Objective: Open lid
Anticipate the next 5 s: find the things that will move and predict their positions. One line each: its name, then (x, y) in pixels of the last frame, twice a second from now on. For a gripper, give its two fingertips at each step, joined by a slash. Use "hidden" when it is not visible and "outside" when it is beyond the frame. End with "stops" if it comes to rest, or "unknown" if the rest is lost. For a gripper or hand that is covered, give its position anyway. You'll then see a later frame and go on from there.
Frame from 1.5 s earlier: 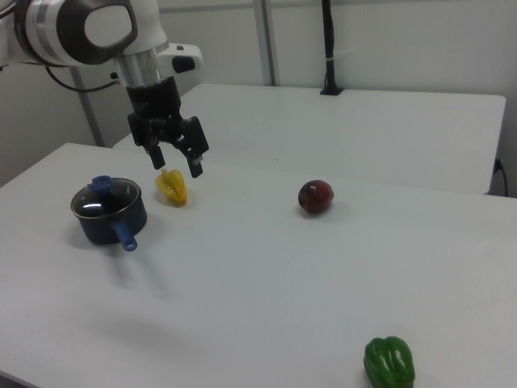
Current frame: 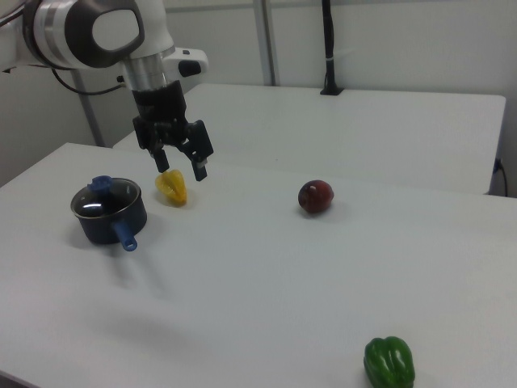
glass lid with blue knob: (106, 197) (106, 197) (106, 197) (106, 197) (106, 197) (106, 197) (106, 197) (106, 197) (106, 198) (116, 190) (133, 176)
gripper: (206, 178)/(171, 170) (199, 172)/(165, 166) (159, 156)/(125, 154) (119, 159)/(88, 156) (114, 172)/(83, 169) (119, 183)/(90, 181) (117, 183)/(94, 181) (118, 185)/(95, 183) (116, 186)/(98, 184) (114, 179)/(96, 176) (131, 161)/(114, 158)

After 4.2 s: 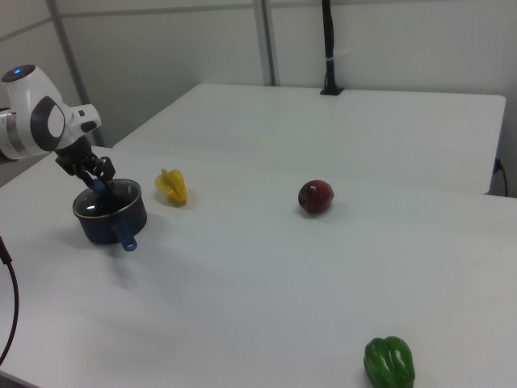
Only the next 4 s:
glass lid with blue knob: (107, 198) (124, 184) (152, 182) (215, 217) (238, 234) (240, 240) (242, 247) stops
gripper: (116, 185)/(98, 183) (112, 170)/(94, 168) (169, 163)/(153, 158) (235, 206)/(219, 198) (247, 230)/(230, 222) (252, 237)/(235, 229) (256, 226)/(229, 213) (213, 192)/(185, 183) (160, 183)/(127, 178)

